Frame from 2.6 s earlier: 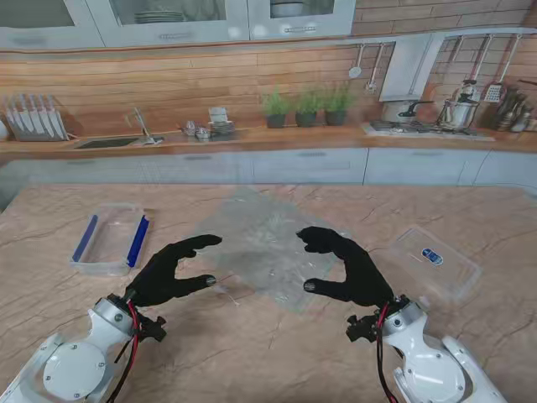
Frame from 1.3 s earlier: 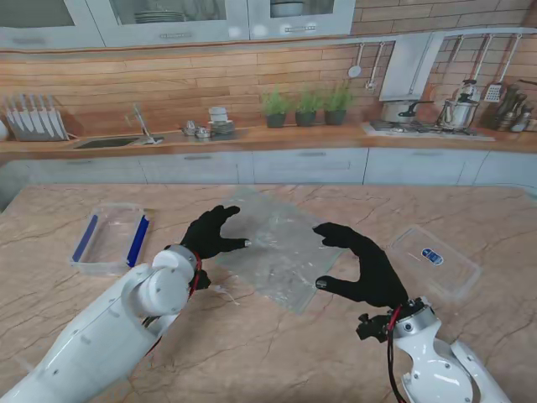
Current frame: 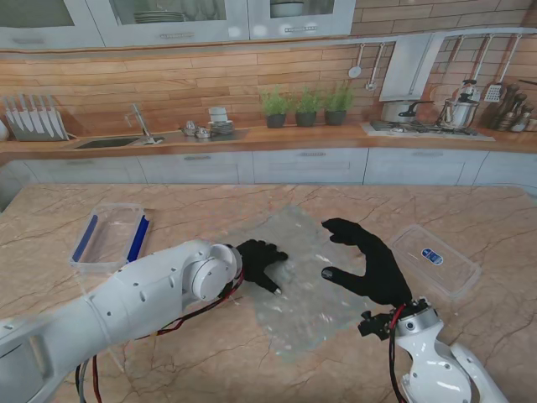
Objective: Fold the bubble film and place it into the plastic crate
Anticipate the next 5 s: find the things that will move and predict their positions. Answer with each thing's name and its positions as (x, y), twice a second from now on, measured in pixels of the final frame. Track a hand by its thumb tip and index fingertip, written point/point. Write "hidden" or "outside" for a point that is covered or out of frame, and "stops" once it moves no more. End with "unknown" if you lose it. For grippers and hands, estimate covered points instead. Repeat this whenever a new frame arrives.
translucent bubble film: (293, 280) (299, 299) (300, 307) (301, 307) (300, 308) (296, 311) stops
left hand: (279, 292)/(287, 257) (278, 302)/(293, 268) (279, 298)/(294, 265) (287, 304)/(290, 270) (279, 309)/(289, 278) (266, 299)/(281, 273) (260, 278)/(268, 255) (254, 257)/(255, 236) (236, 256)/(236, 238) (234, 262)/(234, 241) (237, 264)/(236, 236)
right hand: (323, 273)/(323, 223) (323, 273)/(323, 223) (324, 272)/(323, 222) (325, 271)/(324, 222) (326, 270)/(325, 222) (324, 268)/(323, 221) (317, 262)/(317, 219) (310, 255)/(311, 217) (315, 252)/(313, 223) (322, 253)/(320, 227) (319, 252)/(320, 227)

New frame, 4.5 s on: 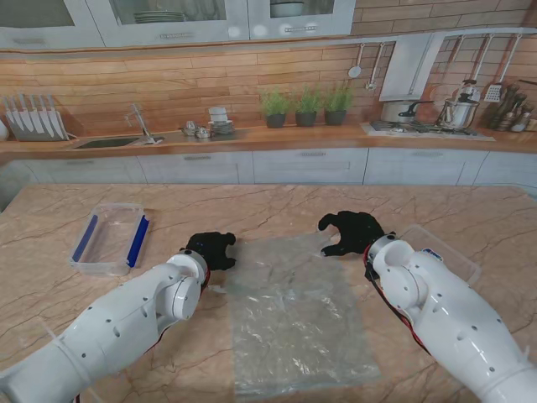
translucent bubble film: (294, 312) (294, 312) (294, 312) (295, 312) (295, 312) (293, 314) (290, 314) (289, 304) (291, 288) (289, 269) (289, 265)
left hand: (234, 262)/(234, 241) (237, 264)/(236, 236) (237, 264)/(236, 235) (238, 263)/(236, 238) (239, 262)/(239, 237) (238, 260)/(240, 241) (235, 256)/(236, 244) (232, 249)/(233, 238) (229, 239)/(231, 230) (227, 221)/(225, 207) (230, 217)/(231, 207)
right hand: (322, 253)/(320, 228) (319, 252)/(320, 227) (319, 254)/(321, 228) (320, 255)/(322, 231) (320, 254)/(320, 235) (320, 254)/(320, 240) (317, 252)/(318, 240) (314, 241)/(316, 229) (312, 224)/(315, 213) (309, 209)/(311, 199) (306, 204)/(308, 195)

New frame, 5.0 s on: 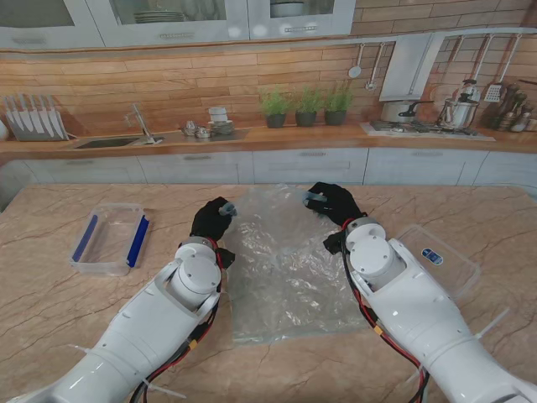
translucent bubble film: (289, 265) (289, 257) (289, 264) (289, 283) (288, 288) stops
left hand: (230, 217)/(231, 207) (230, 207)/(233, 198) (234, 215)/(240, 208) (229, 257)/(241, 251) (229, 280)/(241, 275) (229, 296)/(241, 292) (229, 302)/(239, 291) (227, 308)/(235, 289) (222, 313)/(228, 289) (248, 286)/(252, 267) (266, 271)/(268, 256)
right hand: (306, 204)/(308, 195) (307, 198)/(308, 188) (313, 212)/(312, 202) (327, 257)/(320, 249) (338, 290)/(328, 270) (343, 298)/(333, 271) (343, 290)/(335, 260) (342, 278)/(335, 249) (342, 268)/(337, 240) (332, 255)/(330, 230) (326, 249)/(327, 226)

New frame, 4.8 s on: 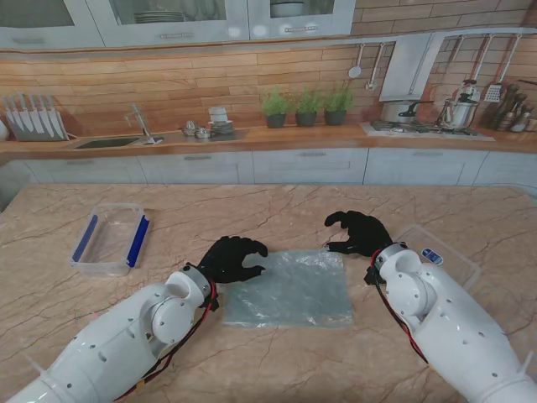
translucent bubble film: (288, 289) (288, 289) (288, 289) (289, 290) (288, 290) (292, 288) (295, 291) (299, 295) (291, 297) (289, 297) (283, 300)
left hand: (263, 269)/(266, 254) (271, 274)/(273, 260) (272, 276)/(273, 264) (273, 276)/(274, 264) (274, 275)/(274, 263) (277, 274)/(275, 262) (283, 268)/(279, 259) (289, 261)/(283, 257) (286, 256)/(276, 254) (290, 267)/(271, 254) (280, 274)/(265, 254)
right hand: (326, 247)/(326, 224) (326, 252)/(327, 229) (329, 257)/(328, 236) (331, 260)/(327, 249) (323, 258)/(322, 248) (314, 248)/(313, 238) (304, 246)/(303, 237) (294, 244)/(294, 236) (284, 250)/(283, 236) (280, 252)/(278, 235) (284, 249)/(283, 229)

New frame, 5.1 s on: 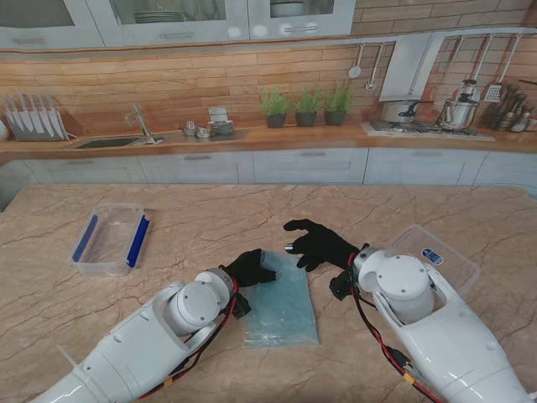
translucent bubble film: (281, 301) (278, 298) (280, 298) (279, 296) (288, 289) (293, 279) (307, 254) (319, 246) (323, 247) stops
left hand: (278, 275)/(263, 254) (273, 269)/(256, 250) (274, 269)/(258, 251) (270, 264)/(255, 250) (275, 260)/(261, 247) (270, 259)/(263, 240) (229, 235)/(225, 213) (189, 230)/(178, 205) (167, 236)/(152, 209) (161, 241)/(145, 217) (159, 241)/(147, 221)
right hand: (285, 248)/(284, 228) (301, 257)/(308, 255) (294, 273)/(304, 274) (279, 269)/(293, 270) (285, 268)/(295, 253) (294, 260)/(303, 236) (313, 237)/(326, 212) (326, 231)/(341, 204) (330, 232)/(345, 205) stops

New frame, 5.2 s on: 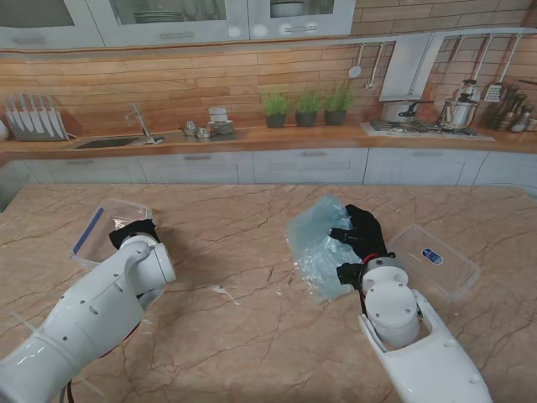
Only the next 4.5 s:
translucent bubble film: (324, 248) (328, 247) (335, 245) (342, 243) (347, 243) (347, 243) (347, 243) (344, 244) (327, 243) (305, 228)
clear plastic crate with blue clips: (112, 236) (136, 236) (184, 237) (230, 241) (256, 244) (262, 244) stops
left hand: (158, 240)/(149, 222) (173, 239)/(171, 221) (210, 246)/(215, 229) (249, 261)/(257, 245) (268, 272)/(279, 258) (268, 273)/(280, 261) (264, 276)/(279, 264) (263, 273)/(280, 262) (259, 252)/(270, 236) (235, 207)/(237, 189)
right hand: (330, 233)/(347, 207) (334, 233)/(351, 207) (342, 231)/(360, 205) (350, 229)/(370, 204) (355, 228)/(376, 205) (355, 228)/(376, 205) (355, 228)/(376, 205) (353, 229)/(373, 205) (335, 228)/(350, 202) (306, 212)/(313, 183)

